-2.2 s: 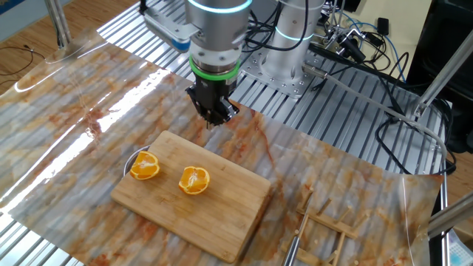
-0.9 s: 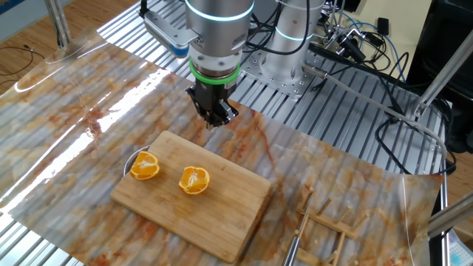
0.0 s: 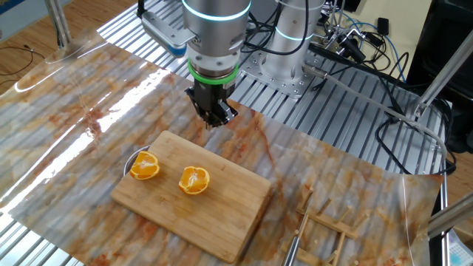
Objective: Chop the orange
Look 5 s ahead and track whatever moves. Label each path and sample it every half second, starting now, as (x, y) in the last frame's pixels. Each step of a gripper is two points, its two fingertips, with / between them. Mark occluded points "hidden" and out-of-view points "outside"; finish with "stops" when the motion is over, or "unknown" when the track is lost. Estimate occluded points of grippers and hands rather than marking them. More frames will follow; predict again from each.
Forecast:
gripper: (211, 125)/(211, 125) (212, 127)/(212, 127) (229, 142)/(229, 142) (253, 167)/(253, 167) (259, 173)/(259, 173) (257, 173)/(257, 173) (257, 172)/(257, 172) (259, 175)/(259, 175) (290, 203)/(279, 194) (310, 219)/(294, 206) (317, 223)/(301, 212)

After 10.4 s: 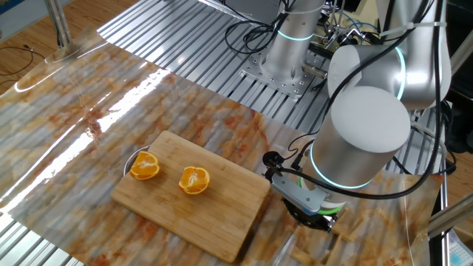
gripper: (306, 222)/(300, 219) (303, 220)/(303, 220) (304, 215)/(304, 215) (306, 216)/(305, 216) (306, 222)/(305, 221) (307, 226)/(303, 221) (310, 234)/(297, 222) (307, 237)/(294, 225) (303, 233)/(296, 227) (299, 231)/(299, 230) (300, 227)/(299, 226)

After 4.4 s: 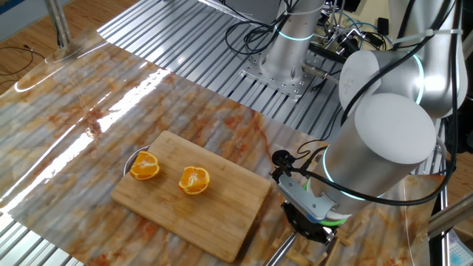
knife with steel handle: (290, 239) (288, 235) (285, 230) (281, 223) (276, 215) (261, 215) (234, 214) (210, 212) (200, 209) (191, 206) (187, 205)
gripper: (301, 232)/(298, 230) (299, 230)/(299, 229) (301, 219)/(300, 219) (300, 213)/(299, 212) (297, 203)/(297, 202) (286, 198)/(285, 197) (254, 195)/(253, 194) (227, 193)/(227, 193) (211, 190)/(210, 190) (201, 187)/(201, 187) (195, 187)/(195, 186)

